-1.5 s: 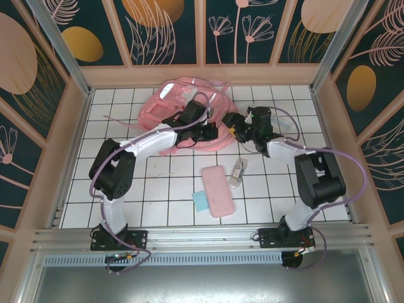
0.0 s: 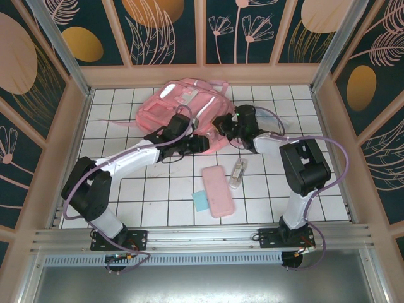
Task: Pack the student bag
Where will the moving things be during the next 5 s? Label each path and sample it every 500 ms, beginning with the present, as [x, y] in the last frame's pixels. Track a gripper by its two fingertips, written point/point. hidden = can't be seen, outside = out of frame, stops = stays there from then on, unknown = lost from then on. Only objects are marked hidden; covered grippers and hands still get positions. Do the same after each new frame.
robot's left gripper: [200, 146]/[207, 145] [200, 139]/[211, 138] [202, 141]/[203, 141] [198, 141]/[198, 141] [187, 149]/[188, 149] [171, 145]/[172, 146] [142, 139]/[157, 137] [165, 115]/[183, 117] [194, 115]/[210, 120] [197, 122]/[213, 128] [202, 128]/[205, 129]
robot's right gripper: [213, 122]/[213, 123] [209, 120]/[209, 120] [209, 121]/[209, 121] [207, 121]/[207, 121] [209, 123]/[210, 123] [210, 122]/[211, 122] [211, 119]/[211, 119] [212, 120]/[220, 126] [237, 126]/[249, 134] [241, 133]/[253, 142] [242, 135]/[254, 143]

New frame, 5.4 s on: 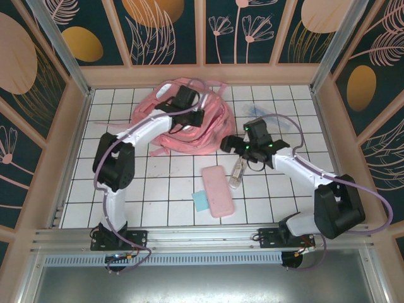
pink pencil case: [218, 191] [218, 191] [219, 192] [220, 192] [219, 172] [213, 125] [192, 116] [182, 116] [183, 119] [181, 119] hidden
robot's left gripper: [199, 118]/[199, 118] [185, 106]/[186, 106] [185, 104]/[186, 103] [185, 104]/[186, 103] [185, 102]/[186, 102] [185, 101]/[186, 101] [185, 101]/[185, 101] [185, 102]/[185, 102] [185, 102]/[185, 102] [188, 104]/[188, 104] [188, 107]/[189, 106]
robot's right gripper: [224, 146]/[243, 152] [206, 183]/[228, 181] [208, 195]/[230, 191] [212, 199]/[232, 195] [213, 186]/[233, 183] [209, 128]/[229, 126] [195, 113]/[215, 110] [206, 125]/[216, 127] [192, 129]/[201, 134] [190, 132]/[197, 138] [180, 118]/[184, 122]

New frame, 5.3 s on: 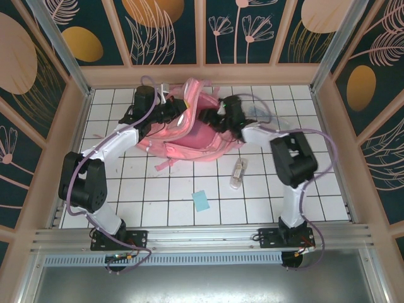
clear packet of blue pens: [268, 119] [268, 119] [267, 119] [265, 118] [259, 115] [256, 123] [254, 133] [254, 137] [255, 135] stops
robot's right gripper: [198, 116]/[205, 121] [269, 106]/[286, 115] [284, 113]/[299, 121] [281, 116]/[293, 124] [281, 119]/[281, 119] [288, 98]/[288, 98] [269, 125]/[269, 125] [256, 144]/[268, 152] [246, 129]/[265, 134] [248, 130]/[267, 134] [251, 130]/[257, 131]

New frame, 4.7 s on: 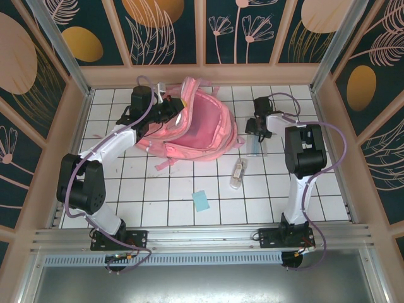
clear packet of blue pens: [256, 134] [254, 134] [245, 126] [210, 120] [185, 123] [182, 123] hidden hidden hidden hidden hidden
robot's left gripper: [184, 104]/[184, 104] [184, 104]/[184, 104] [184, 104]/[184, 104] [183, 102]/[184, 102] [183, 102]/[183, 101] [185, 101]/[185, 101] [190, 103]/[203, 94] [148, 129]/[162, 117] [143, 142]/[152, 129] [146, 141]/[153, 130] [148, 142]/[154, 130]
robot's right gripper: [251, 131]/[263, 133] [252, 129]/[255, 130] [254, 114]/[255, 114] [203, 115]/[203, 115] [179, 113]/[185, 119] [210, 102]/[224, 109] [212, 126]/[228, 131] [179, 148]/[194, 151] [162, 149]/[170, 153] [159, 146]/[166, 150] [169, 143]/[177, 146]

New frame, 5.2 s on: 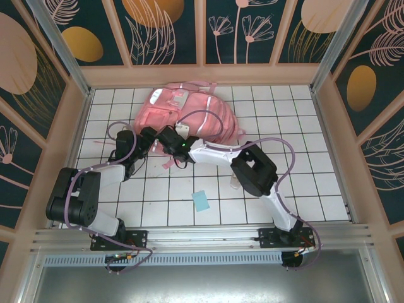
pink backpack: [186, 119] [186, 119] [192, 118] [195, 117] [193, 117] [187, 116] [184, 117] [186, 119] [194, 119] [202, 119] [201, 121]
robot's left gripper: [148, 142]/[154, 131] [148, 143]/[154, 131] [157, 130]/[157, 129] [158, 127]/[158, 127] [159, 117]/[161, 115] [145, 126]/[156, 114] [155, 141]/[160, 131] [166, 133]/[166, 132] [164, 127]/[164, 127] [159, 107]/[169, 97] [148, 135]/[159, 122]
robot's right gripper: [171, 143]/[176, 144] [175, 144]/[176, 144] [182, 146]/[182, 146] [207, 151]/[207, 151] [219, 144]/[220, 144] [178, 144]/[178, 144] [172, 147]/[173, 147] [186, 151]/[187, 151] [221, 137]/[221, 137] [185, 152]/[185, 152] [171, 142]/[171, 142]

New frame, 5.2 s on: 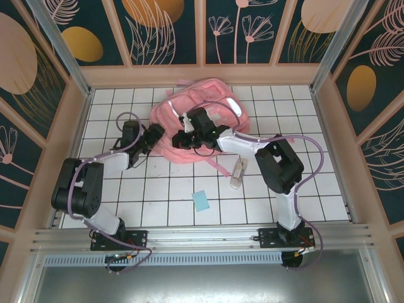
robot's left gripper: [154, 141]/[162, 130] [164, 133]/[164, 133] [164, 129]/[164, 129] [160, 125]/[161, 124] [139, 115]/[150, 106] [145, 132]/[155, 124] [160, 128]/[172, 121] [180, 131]/[192, 127] [180, 137]/[191, 134] [180, 138]/[184, 138] [174, 139]/[175, 139]
robot's right gripper: [172, 144]/[172, 144] [198, 154]/[199, 154] [233, 135]/[233, 135] [229, 136]/[235, 135] [217, 124]/[230, 125] [207, 123]/[213, 123] [204, 121]/[204, 121] [198, 118]/[198, 118] [195, 118]/[196, 118] [197, 119]/[197, 120] [200, 119]/[201, 119]

